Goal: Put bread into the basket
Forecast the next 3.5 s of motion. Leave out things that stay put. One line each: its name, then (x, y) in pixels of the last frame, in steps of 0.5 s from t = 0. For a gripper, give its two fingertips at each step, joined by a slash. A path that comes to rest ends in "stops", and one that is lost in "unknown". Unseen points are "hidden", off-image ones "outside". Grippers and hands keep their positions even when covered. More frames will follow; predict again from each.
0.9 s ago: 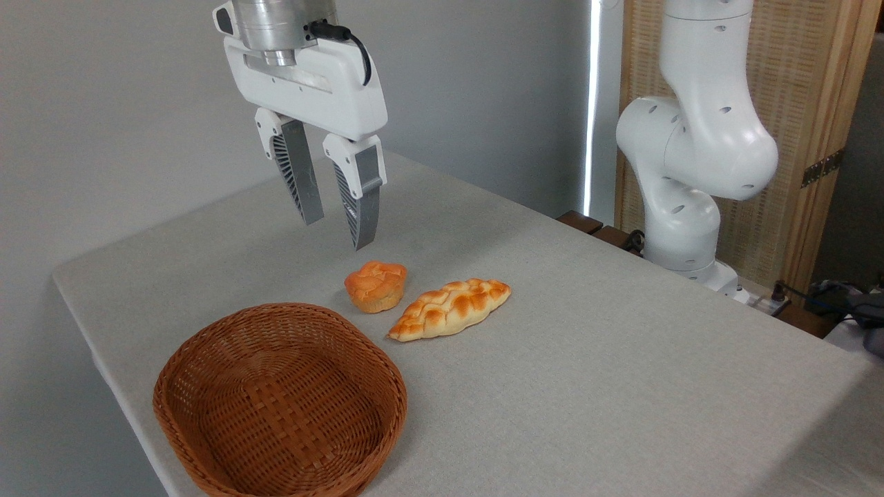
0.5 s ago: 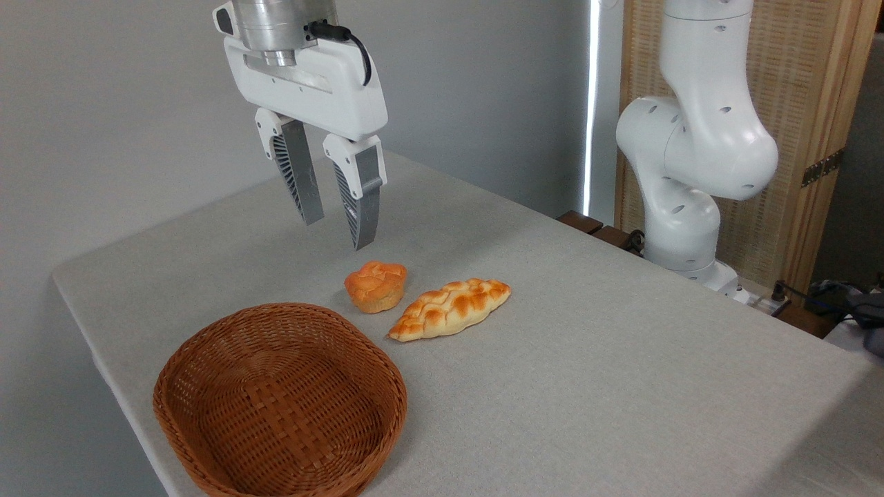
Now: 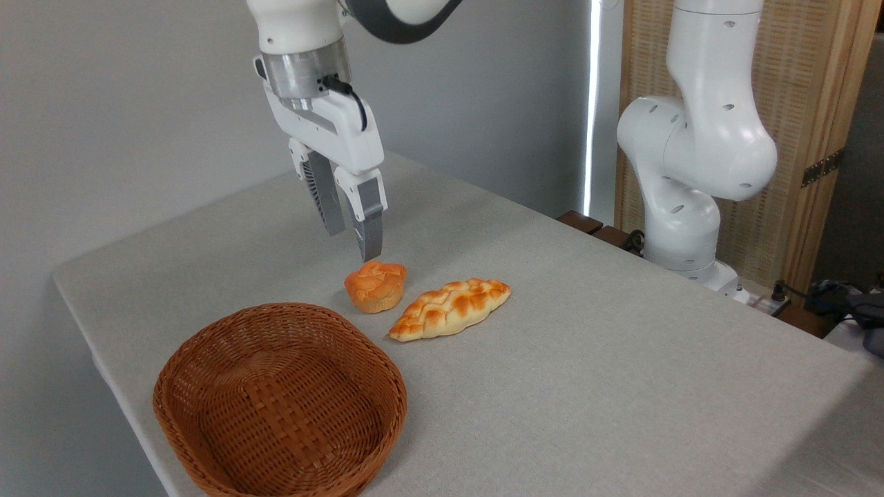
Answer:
round golden bread roll: (376, 286) (376, 286) (376, 286) (370, 271) (264, 277) (271, 350) (274, 413) (272, 442)
white gripper with gray fingers: (336, 232)/(372, 258) (362, 261)/(388, 287) (367, 275)/(387, 295) (360, 255)/(378, 275) (256, 258)/(275, 282) (252, 278)/(273, 314) (259, 266)/(289, 305) (274, 229)/(315, 262)

